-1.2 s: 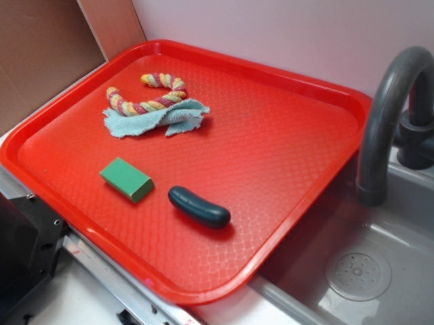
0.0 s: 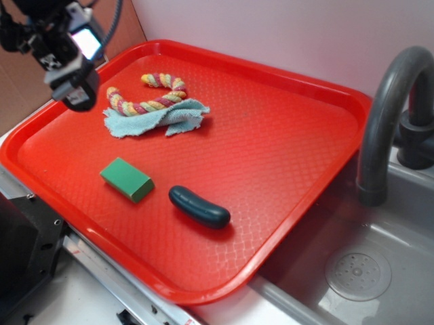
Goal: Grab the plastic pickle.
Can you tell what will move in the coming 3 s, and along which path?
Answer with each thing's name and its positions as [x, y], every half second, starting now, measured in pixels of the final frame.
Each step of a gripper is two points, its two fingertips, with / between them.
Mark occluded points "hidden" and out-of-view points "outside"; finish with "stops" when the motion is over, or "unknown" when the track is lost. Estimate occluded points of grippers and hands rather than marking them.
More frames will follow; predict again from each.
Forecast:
dark green plastic pickle: [199, 207] [199, 207] [199, 207] [199, 207] [197, 188] [187, 142] [93, 36]
robot's right gripper: [114, 50]/[108, 85] [193, 98]/[157, 149] [217, 157]/[181, 209] [230, 186]/[198, 235] [235, 200]/[214, 232] [213, 125]/[208, 158] [111, 22]/[124, 37]

